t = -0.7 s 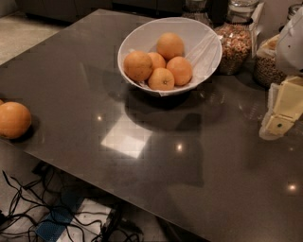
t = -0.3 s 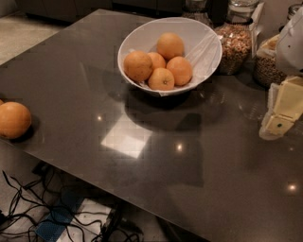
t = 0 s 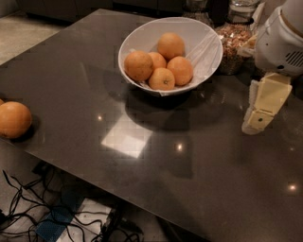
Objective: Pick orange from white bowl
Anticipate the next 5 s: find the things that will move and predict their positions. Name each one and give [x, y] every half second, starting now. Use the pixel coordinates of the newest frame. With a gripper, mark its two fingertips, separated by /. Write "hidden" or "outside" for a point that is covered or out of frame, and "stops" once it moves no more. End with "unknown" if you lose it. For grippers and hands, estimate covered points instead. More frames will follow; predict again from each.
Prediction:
robot gripper: [249, 130]/[240, 52] [217, 118]/[204, 46] [197, 108]/[184, 38] [184, 99]/[170, 30] [170, 90]/[157, 22] [161, 82]/[148, 17] [154, 78]/[141, 21] [149, 77]/[136, 29] [147, 79]/[134, 37] [145, 83]/[132, 44] [144, 86]/[131, 49]

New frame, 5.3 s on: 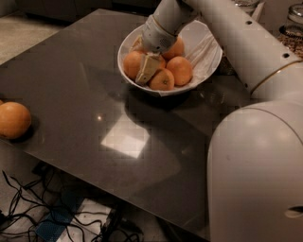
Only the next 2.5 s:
large orange: [138, 66] [137, 65] [140, 60] [146, 49] [156, 40] [163, 36]
robot gripper: [139, 83]/[131, 52] [139, 82]/[131, 52] [141, 78]/[133, 46] [145, 68]/[140, 36] [152, 60]/[152, 27] [157, 55]/[160, 24]

